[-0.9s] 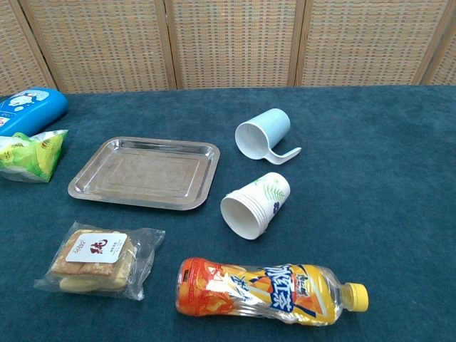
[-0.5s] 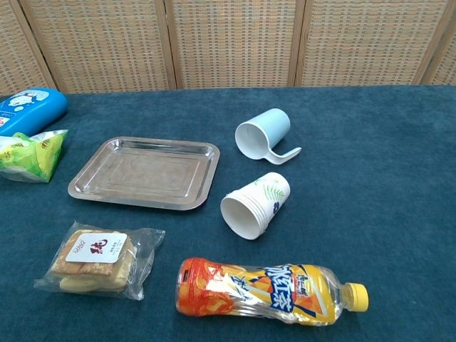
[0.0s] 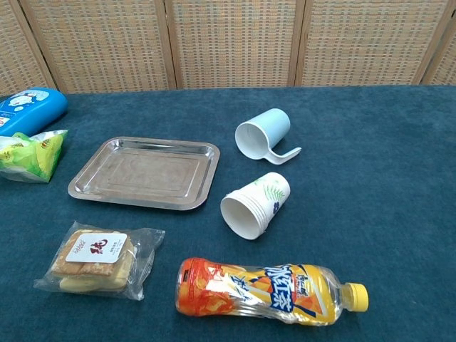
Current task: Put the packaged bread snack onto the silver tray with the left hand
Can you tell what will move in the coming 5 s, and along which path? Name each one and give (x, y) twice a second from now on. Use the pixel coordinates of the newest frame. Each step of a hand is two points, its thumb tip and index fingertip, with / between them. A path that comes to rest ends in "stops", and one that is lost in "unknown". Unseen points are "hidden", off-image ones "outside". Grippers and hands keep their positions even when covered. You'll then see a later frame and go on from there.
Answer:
packaged bread snack: (100, 261) (100, 261) (100, 261) (100, 261) (100, 261) (100, 261) (101, 260) (104, 257) (107, 251) (99, 233) (69, 174)
left robot hand: outside outside (13, 244)/(62, 166) (51, 271)/(102, 195) (63, 287)/(116, 207) (72, 294)/(124, 216) (81, 289)/(128, 220) (88, 278)/(128, 225) (93, 267)/(126, 223) (85, 247)/(120, 204) (54, 187)/(91, 147)

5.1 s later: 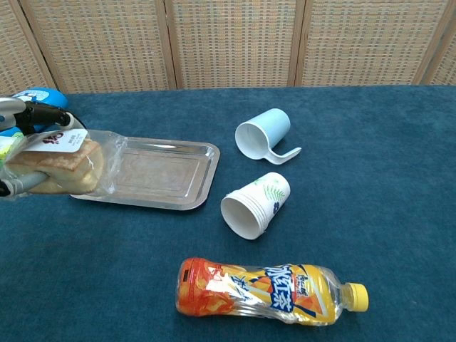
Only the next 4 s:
packaged bread snack: (63, 162) (80, 141) (76, 131) (88, 124) (110, 175) stops
left robot hand: (48, 175)/(85, 135) (63, 152)/(95, 118) (63, 139)/(92, 108) (76, 132)/(103, 101) (85, 154)/(122, 96) (75, 157)/(116, 85) (0, 128)/(45, 46) outside outside

